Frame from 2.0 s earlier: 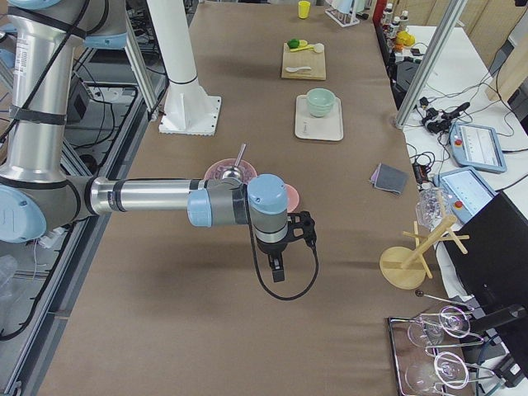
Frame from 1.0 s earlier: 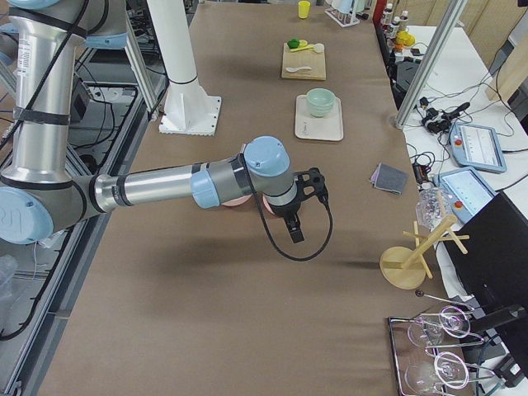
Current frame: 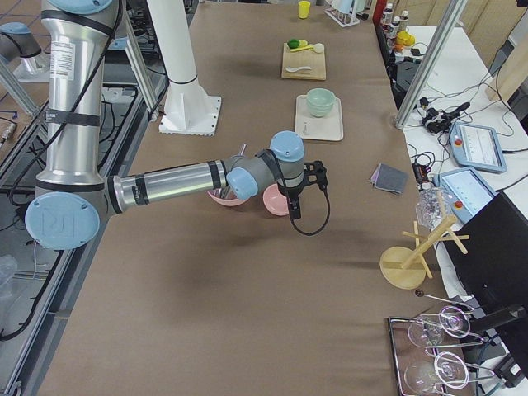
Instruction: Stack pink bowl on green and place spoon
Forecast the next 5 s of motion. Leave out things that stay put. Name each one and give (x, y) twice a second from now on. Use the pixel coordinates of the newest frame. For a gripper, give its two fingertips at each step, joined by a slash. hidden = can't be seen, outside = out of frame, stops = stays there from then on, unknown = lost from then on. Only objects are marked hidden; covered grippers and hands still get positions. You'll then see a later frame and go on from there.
small pink bowl: (281, 200) (281, 200) (281, 200) (281, 200) (292, 181) (311, 147) (329, 114) (326, 104) (323, 94) stops
robot's right gripper: (290, 193)/(295, 216) (289, 208)/(292, 230) (288, 208)/(290, 223) (284, 209)/(286, 221) (289, 210)/(289, 211) (323, 173)/(323, 174) (329, 125)/(329, 126) (326, 96)/(326, 96) (321, 96)/(321, 96) (319, 99)/(319, 100) (319, 102)/(319, 103)

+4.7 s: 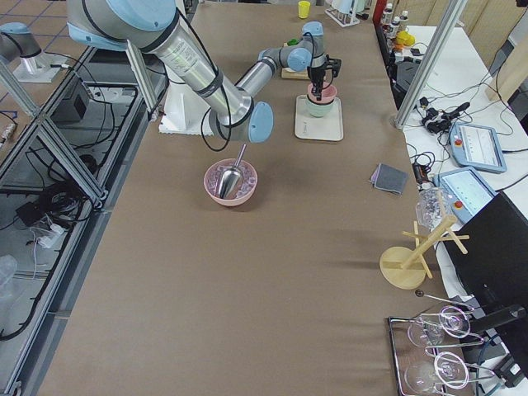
robot's left gripper: outside outside outside outside outside outside/(306, 3) (304, 36)/(307, 42) (301, 60)/(304, 68) (299, 68)/(301, 73) stops
robot's right gripper: (319, 100)/(319, 101) (318, 104)/(318, 104) (318, 103)/(318, 104) (321, 102)/(320, 105) (335, 95)/(332, 109) (339, 120)/(341, 137) (335, 162)/(340, 182) (322, 206)/(326, 230) (316, 219)/(319, 243) (316, 219)/(319, 242) (313, 223)/(316, 247)

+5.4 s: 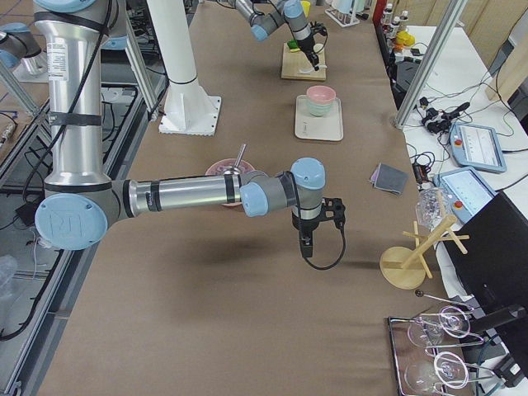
white spoon: (312, 69) (323, 80) (322, 88) (322, 91) stops
robot's left gripper: (314, 70)/(316, 71) (326, 79)/(328, 80) (324, 89)/(326, 90) (323, 91)/(324, 93) (318, 83)/(325, 91) (317, 50)/(319, 61) (320, 10)/(317, 22) outside/(303, 4) outside/(290, 3) outside/(285, 4) outside/(285, 1)
robot's right gripper: (304, 231)/(306, 255) (301, 233)/(303, 258) (301, 233)/(303, 257) (301, 233)/(303, 258) (300, 236)/(302, 261) (294, 242)/(295, 267) (292, 246)/(293, 271) (291, 251)/(293, 278) (283, 258)/(285, 286) (278, 263)/(280, 291) (279, 263)/(282, 291)

